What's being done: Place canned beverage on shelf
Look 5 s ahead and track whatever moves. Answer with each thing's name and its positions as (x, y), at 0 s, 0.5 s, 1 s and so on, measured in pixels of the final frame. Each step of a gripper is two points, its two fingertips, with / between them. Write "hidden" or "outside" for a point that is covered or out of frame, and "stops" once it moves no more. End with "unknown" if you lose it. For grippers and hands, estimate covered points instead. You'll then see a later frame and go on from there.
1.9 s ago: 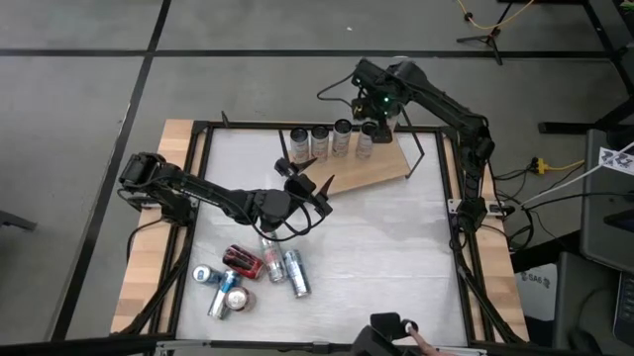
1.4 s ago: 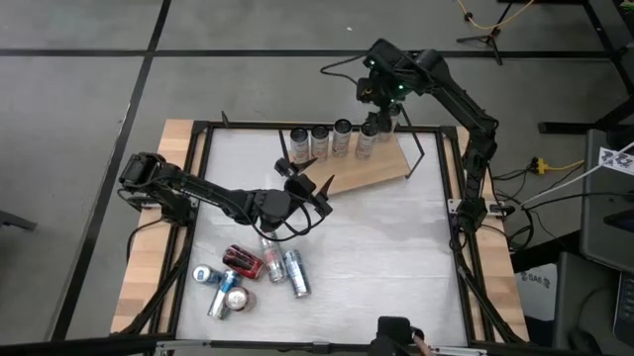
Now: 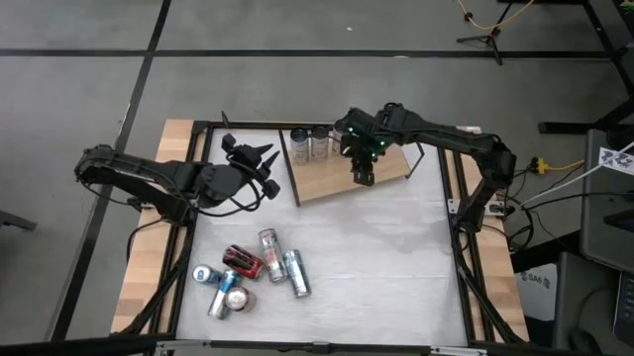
robot's right gripper: (351, 171)/(352, 163) (356, 164)/(357, 158) (366, 150)/(367, 146) (368, 148)/(369, 145) (374, 145)/(376, 141) (369, 146)/(371, 142) (351, 116)/(353, 113) (353, 117)/(355, 114) (361, 117)/(363, 114) stops

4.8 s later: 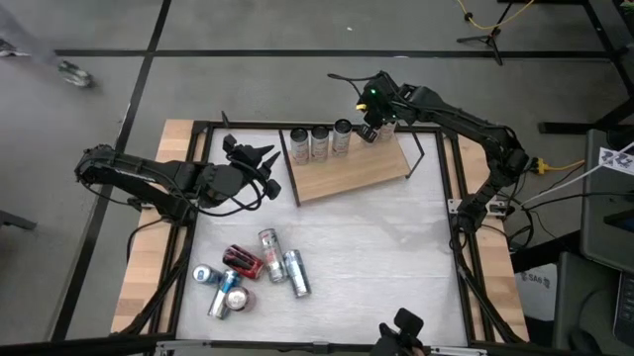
robot's right gripper: (367, 117)/(369, 114) (359, 121)/(362, 117) (360, 121)/(363, 118) (361, 121)/(363, 118) (361, 121)/(363, 118) (360, 121)/(363, 118) (361, 120)/(363, 117) (363, 118)/(366, 115) (368, 102)/(371, 99) (376, 95)/(379, 92) (371, 96)/(374, 94)

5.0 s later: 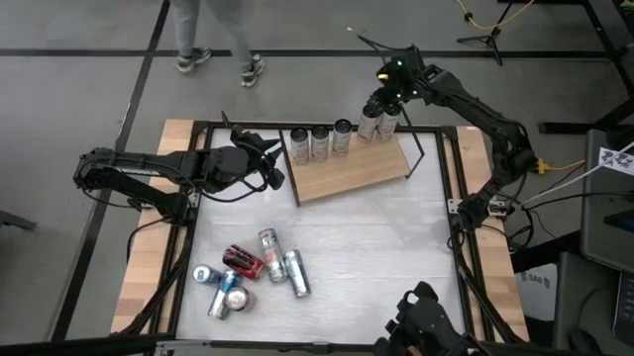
robot's right gripper: (371, 96)/(374, 94) (370, 100)/(373, 98) (373, 104)/(376, 102) (379, 104)/(382, 101) (368, 110)/(370, 107) (360, 123)/(362, 120) (359, 126)/(362, 122) (356, 129)/(358, 126) (351, 129)/(354, 126) (343, 136)/(346, 133) (341, 136)/(343, 133)

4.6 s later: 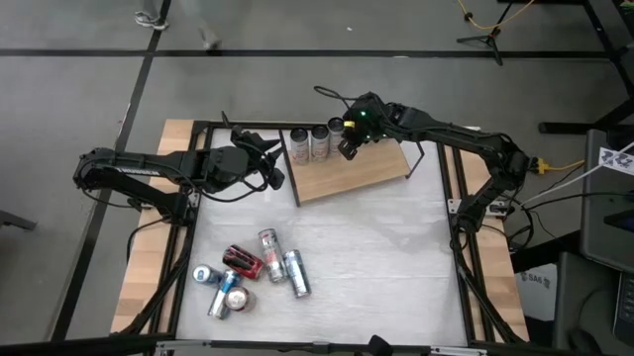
robot's right gripper: (341, 135)/(344, 132) (341, 136)/(343, 133) (341, 126)/(343, 123) (332, 139)/(334, 135) (325, 136)/(327, 133) (321, 136)/(323, 133) (347, 111)/(350, 108) (351, 116)/(354, 113) (345, 125)/(348, 122) stops

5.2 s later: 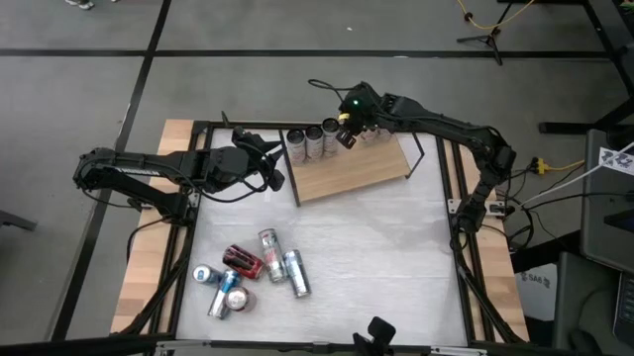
robot's left gripper: (282, 142)/(286, 147) (282, 142)/(286, 147) (282, 142)/(286, 147) (282, 142)/(286, 147) (282, 142)/(286, 147) (282, 142)/(286, 147) (282, 142)/(286, 147) (282, 142)/(286, 147) (282, 142)/(286, 147) (293, 167)/(296, 171) (290, 195)/(291, 200)
robot's right gripper: (345, 122)/(347, 118) (331, 130)/(333, 126) (332, 133)/(334, 130) (334, 131)/(336, 128) (336, 129)/(339, 126) (329, 133)/(331, 130) (334, 132)/(336, 128) (336, 129)/(339, 126) (345, 115)/(347, 112) (342, 122)/(344, 119) (330, 157)/(331, 153)

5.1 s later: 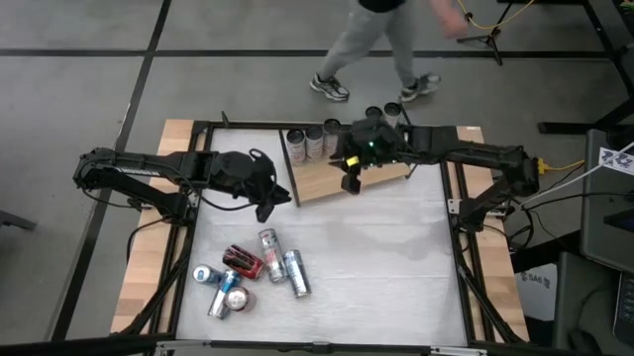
robot's left gripper: (290, 195)/(291, 199) (291, 191)/(294, 198) (289, 188)/(297, 196) (288, 181)/(297, 188) (275, 197)/(291, 207) (263, 222)/(282, 230) (265, 237)/(286, 240) (262, 248)/(284, 249) (261, 247)/(284, 246) (262, 240)/(280, 239) (263, 236)/(277, 235)
robot's right gripper: (329, 163)/(330, 158) (327, 172)/(328, 167) (328, 172)/(329, 167) (328, 172)/(329, 168) (339, 176)/(340, 171) (354, 177)/(355, 172) stops

